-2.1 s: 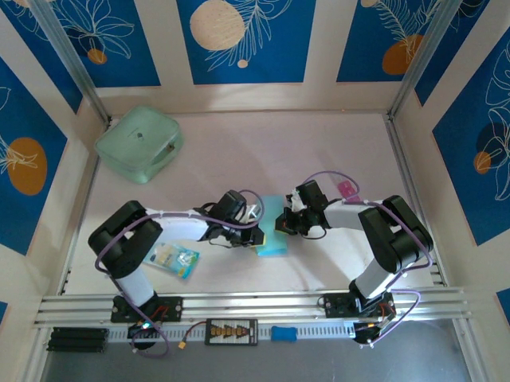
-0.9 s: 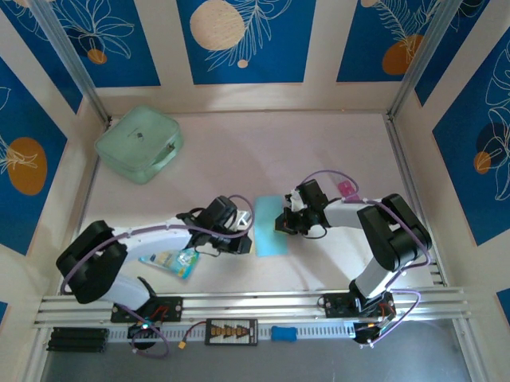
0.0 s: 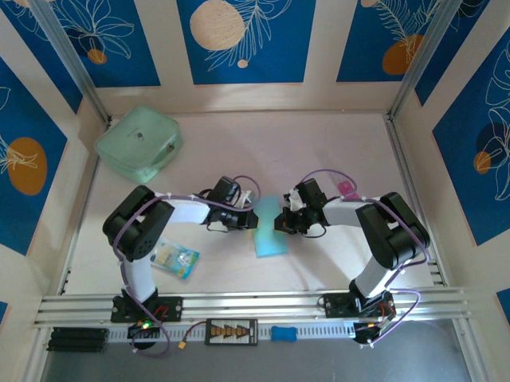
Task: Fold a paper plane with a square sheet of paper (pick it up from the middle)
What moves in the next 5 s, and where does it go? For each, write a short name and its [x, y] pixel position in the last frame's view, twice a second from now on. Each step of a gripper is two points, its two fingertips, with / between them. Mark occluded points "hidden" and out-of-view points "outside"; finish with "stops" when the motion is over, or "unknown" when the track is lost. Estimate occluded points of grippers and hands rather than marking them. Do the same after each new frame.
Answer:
robot's left gripper: [257, 226]/[258, 226] [259, 218]/[260, 218] [257, 219]/[257, 219] [258, 214]/[258, 213] [258, 210]/[258, 210] [257, 209]/[257, 209] [256, 204]/[256, 203] [255, 200]/[255, 200] [253, 198]/[253, 198] [245, 192]/[245, 192] [255, 201]/[255, 201]
robot's right gripper: [275, 229]/[275, 229] [275, 229]/[275, 229] [276, 229]/[276, 229] [276, 229]/[276, 229] [276, 229]/[276, 230] [276, 230]/[276, 230] [276, 230]/[276, 230] [276, 229]/[276, 229] [275, 230]/[276, 230] [275, 231]/[276, 232] [281, 219]/[287, 222]

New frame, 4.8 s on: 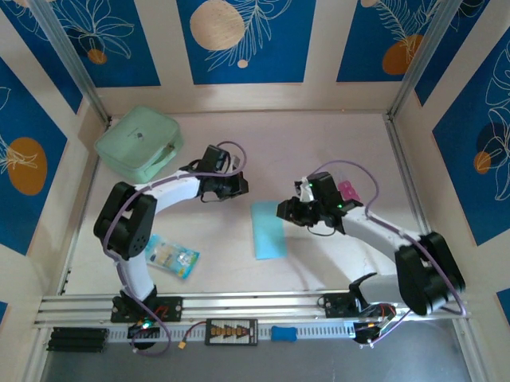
light blue paper: [269, 230] [269, 230] [269, 231] [269, 231] [269, 230] [269, 227] [269, 224] stops
robot's left gripper: [248, 192]/[248, 191] [259, 207]/[260, 207] [258, 210]/[259, 210] [259, 210]/[259, 210] [260, 211]/[260, 211] [259, 210]/[266, 208] [253, 194]/[263, 193] [250, 209]/[258, 209] [254, 213]/[262, 216] stops
robot's right gripper: [277, 214]/[282, 216] [279, 229]/[286, 233] [282, 243]/[292, 250] [276, 239]/[285, 246] [276, 233]/[282, 239] [278, 234]/[279, 234] [280, 226]/[281, 227] [276, 222]/[277, 224] [273, 219]/[274, 219] [276, 223]/[277, 223] [279, 221]/[279, 222]

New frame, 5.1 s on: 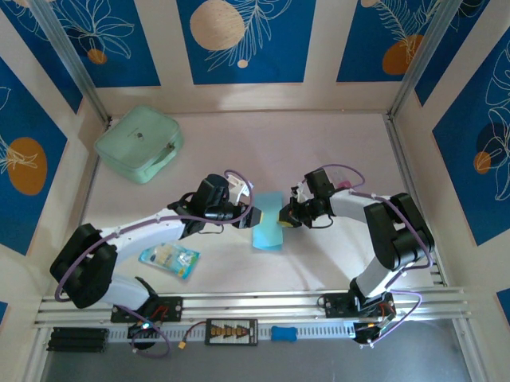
robot's left gripper: [254, 212]/[262, 216] [259, 231]/[267, 238] [268, 240]/[280, 259] [265, 234]/[276, 251] [267, 235]/[275, 246] [268, 238]/[269, 238] stops
robot's right gripper: [278, 221]/[279, 222] [273, 217]/[275, 218] [272, 215]/[274, 217] [272, 216]/[274, 217] [272, 216]/[274, 218] [275, 217]/[280, 221] [285, 233]/[287, 235] [276, 243]/[276, 243] [280, 246]/[280, 246] [280, 241]/[281, 241] [278, 242]/[278, 242]

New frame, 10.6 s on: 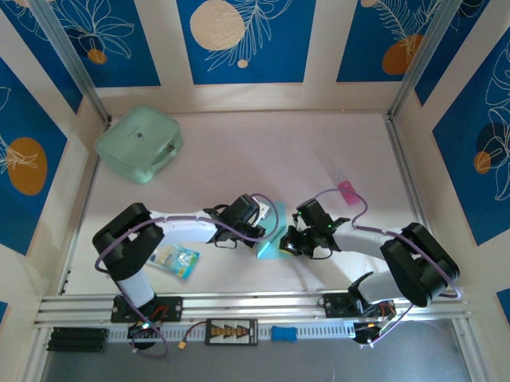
robot's right gripper: [281, 248]/[282, 248] [282, 248]/[282, 248] [282, 248]/[283, 248] [282, 248]/[283, 248] [284, 243]/[285, 244] [274, 235]/[274, 235] [271, 235]/[272, 235] [276, 236]/[276, 237] [286, 235]/[286, 235] [285, 225]/[286, 225] [292, 229]/[292, 229]

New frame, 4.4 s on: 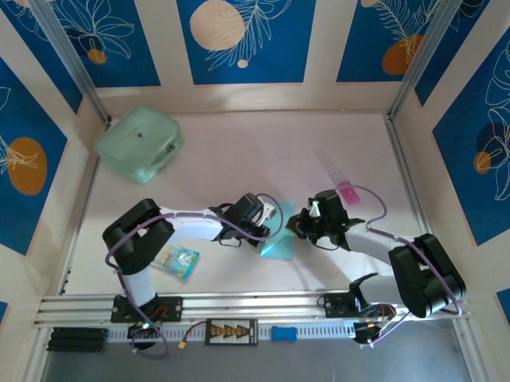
robot's left gripper: [265, 235]/[266, 236] [265, 235]/[266, 236] [265, 235]/[266, 236] [266, 236]/[266, 236] [260, 232]/[268, 237] [272, 238]/[272, 238] [275, 250]/[276, 250] [271, 252]/[272, 252] [268, 254]/[268, 254] [257, 256]/[258, 256] [272, 244]/[273, 244]
robot's right gripper: [287, 226]/[287, 226] [289, 230]/[290, 230] [292, 225]/[293, 225] [277, 232]/[277, 232] stops

